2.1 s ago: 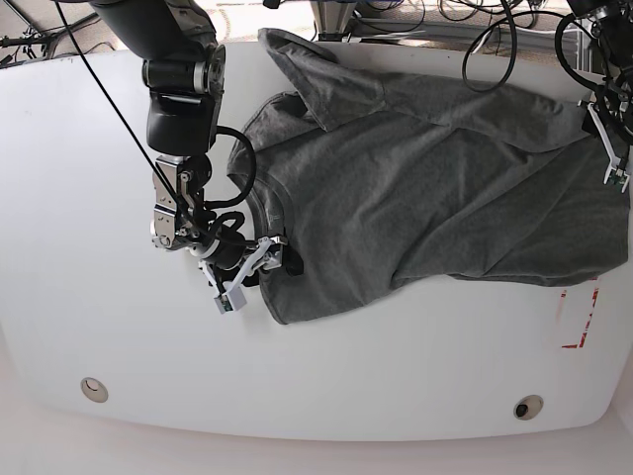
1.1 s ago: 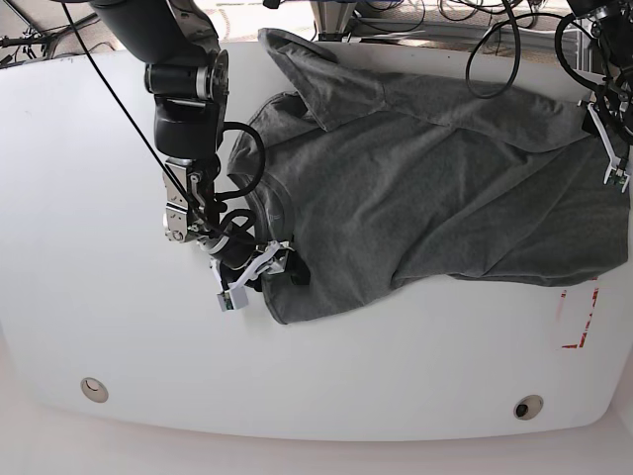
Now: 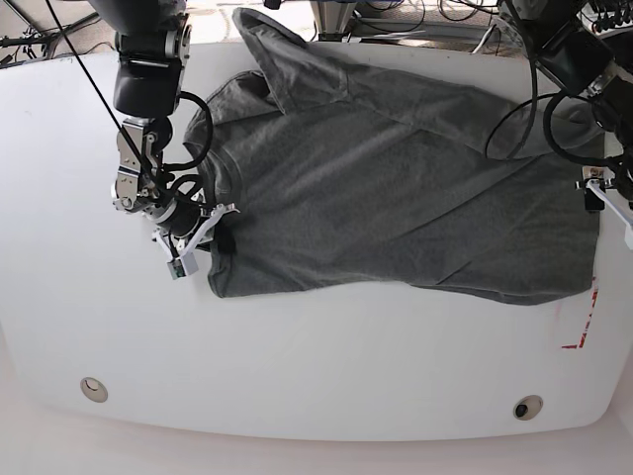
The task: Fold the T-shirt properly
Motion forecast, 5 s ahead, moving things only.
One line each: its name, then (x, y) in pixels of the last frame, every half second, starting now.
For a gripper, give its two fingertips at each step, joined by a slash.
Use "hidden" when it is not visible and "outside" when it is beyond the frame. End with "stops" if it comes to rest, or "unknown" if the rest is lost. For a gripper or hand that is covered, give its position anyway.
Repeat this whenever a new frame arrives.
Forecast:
dark grey T-shirt: (386, 176) (376, 176) (366, 176) (356, 176) stops
robot's left gripper: (629, 215)/(593, 216) (603, 251)/(571, 255) (579, 280)/(548, 282) (571, 281)/(540, 283) (582, 272)/(551, 277) (575, 273)/(547, 282) (548, 288)/(521, 298) (534, 293)/(505, 300) (524, 291)/(522, 292) (524, 290)/(523, 290) (543, 300)/(542, 300)
robot's right gripper: (228, 252)/(226, 252) (195, 240)/(194, 241) (190, 238)/(189, 238) (192, 238)/(190, 239) (193, 237)/(191, 237) (193, 237)/(191, 237) (193, 237)/(192, 237) (193, 237)/(192, 237) (200, 237)/(199, 238) (204, 233)/(203, 233) (180, 246)/(179, 246)

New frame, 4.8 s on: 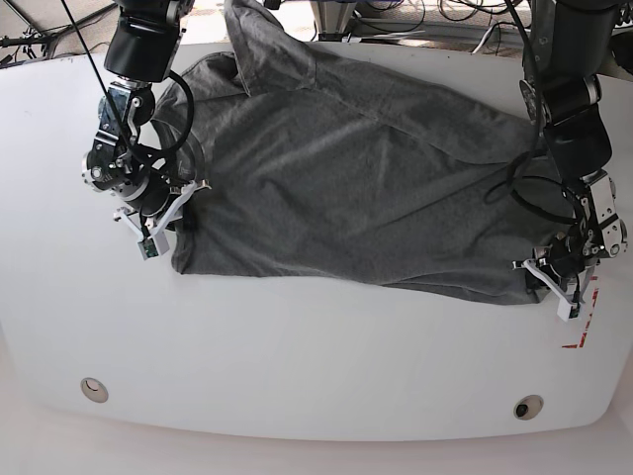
dark grey T-shirt: (357, 173) (356, 186) (328, 259) (334, 352) (346, 438) (326, 418) (322, 347) (332, 271) (338, 226) (341, 200) (343, 250)
robot's left gripper: (533, 291)/(533, 291) (558, 321)/(557, 321) (570, 361)/(569, 360) (606, 443)/(605, 443) outside outside (597, 421)/(596, 421) (582, 289)/(581, 289) (579, 191)/(579, 191) (587, 170)/(586, 169) (599, 259)/(598, 259)
robot's right gripper: (190, 233)/(189, 234) (160, 271)/(158, 271) (107, 334)/(105, 334) (68, 429)/(67, 429) outside outside (48, 379)/(46, 379) (98, 252)/(97, 253) (130, 170)/(129, 171) (138, 137)/(137, 138) (117, 197)/(115, 197)

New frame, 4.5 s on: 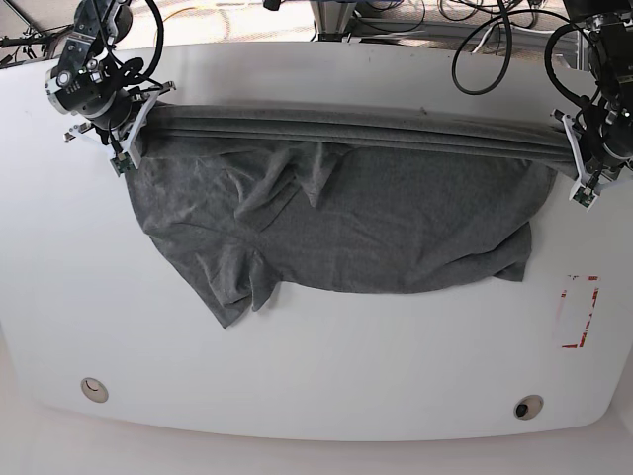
dark grey T-shirt: (341, 200) (343, 250) (345, 300) (346, 357) (347, 409) (354, 404) (354, 307) (356, 241) (354, 228) (352, 215) (351, 208)
robot's left gripper: (587, 170)/(586, 169) (599, 259)/(598, 259) (608, 383)/(607, 382) (631, 463)/(631, 463) outside outside (612, 363)/(611, 363) (594, 237)/(593, 237) (581, 188)/(580, 188) (583, 177)/(582, 177) (583, 175)/(583, 174)
robot's right gripper: (138, 137)/(137, 138) (117, 197)/(115, 197) (86, 310)/(84, 311) (77, 424)/(75, 425) outside (73, 459)/(71, 460) (110, 309)/(108, 310) (159, 211)/(157, 212) (172, 167)/(170, 168) (182, 132)/(180, 133) (174, 117)/(173, 118)

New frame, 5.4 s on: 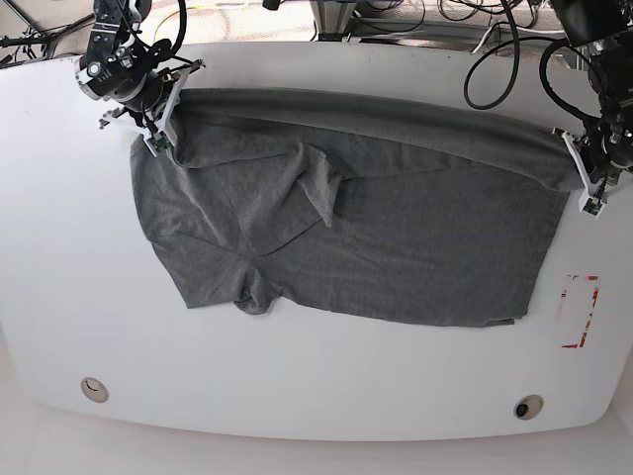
robot's left gripper: (582, 179)/(581, 179) (586, 191)/(579, 187) (587, 167)/(580, 163) (609, 178)/(576, 159) (631, 199)/(596, 183) (621, 179)/(584, 163) (611, 170)/(574, 154) (586, 161)/(558, 148) (575, 162)/(560, 155) (580, 163)/(564, 157) (586, 166)/(570, 160)
robot's right gripper: (176, 117)/(175, 118) (177, 117)/(175, 118) (184, 110)/(166, 119) (203, 113)/(172, 126) (201, 119)/(170, 130) (202, 127)/(171, 137) (202, 125)/(179, 131) (201, 124)/(179, 130) (191, 124)/(188, 125) (189, 102)/(185, 103) (176, 83)/(172, 84)

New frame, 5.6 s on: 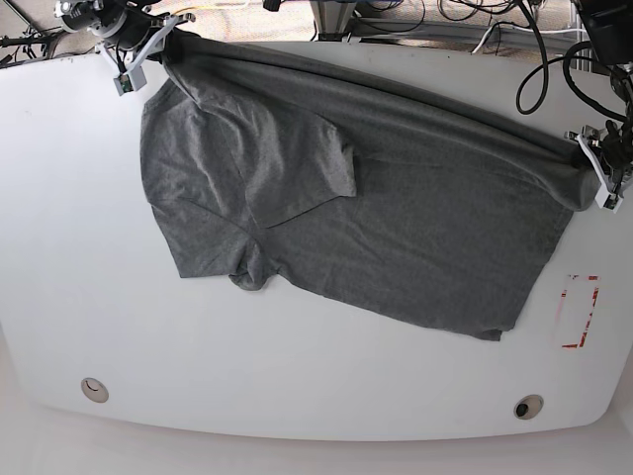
dark grey T-shirt: (354, 188) (358, 182) (361, 177) (364, 172) (364, 170) (364, 170) (364, 170) (364, 170) (367, 171) (373, 182) (367, 194)
robot's left gripper: (592, 169)/(577, 164) (610, 155)/(589, 144) outside/(599, 176) outside/(604, 184) (619, 197)/(582, 177) (619, 197)/(582, 177) (599, 216)/(563, 198) (534, 253)/(525, 250) (518, 248)/(513, 246) (514, 232)/(509, 229) (517, 224)/(508, 220)
robot's right gripper: (173, 61)/(170, 61) (184, 58)/(148, 66) (186, 96)/(150, 106) (184, 76)/(148, 86) (182, 52)/(146, 64) (192, 93)/(158, 105) (178, 126)/(143, 132) (163, 182)/(153, 183) (176, 179)/(167, 180) (177, 213)/(168, 214) (166, 240)/(158, 241)

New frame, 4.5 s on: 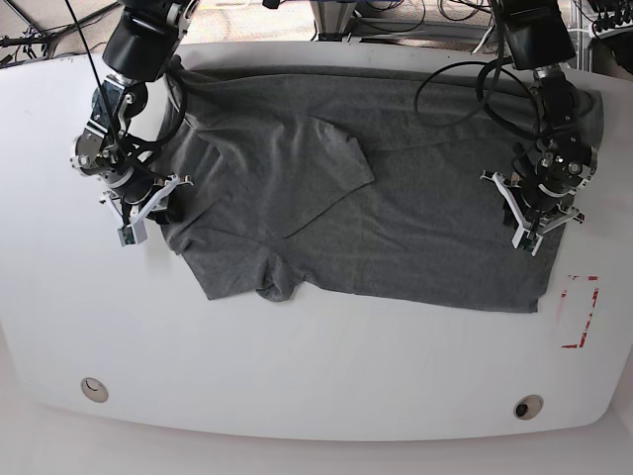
dark grey T-shirt: (373, 182) (367, 194) (363, 202) stops
robot's left gripper: (514, 232)/(509, 229) (517, 224)/(508, 220) (565, 226)/(527, 210) (603, 188)/(566, 175) (598, 156)/(564, 145) (587, 142)/(556, 131) (575, 140)/(570, 138) (579, 162)/(578, 161) (568, 184)/(566, 183) (570, 182)/(567, 180) (599, 184)/(574, 173)
robot's right gripper: (177, 213)/(168, 214) (166, 240)/(158, 241) (164, 247)/(155, 248) (166, 244)/(158, 245) (170, 244)/(162, 244) stops

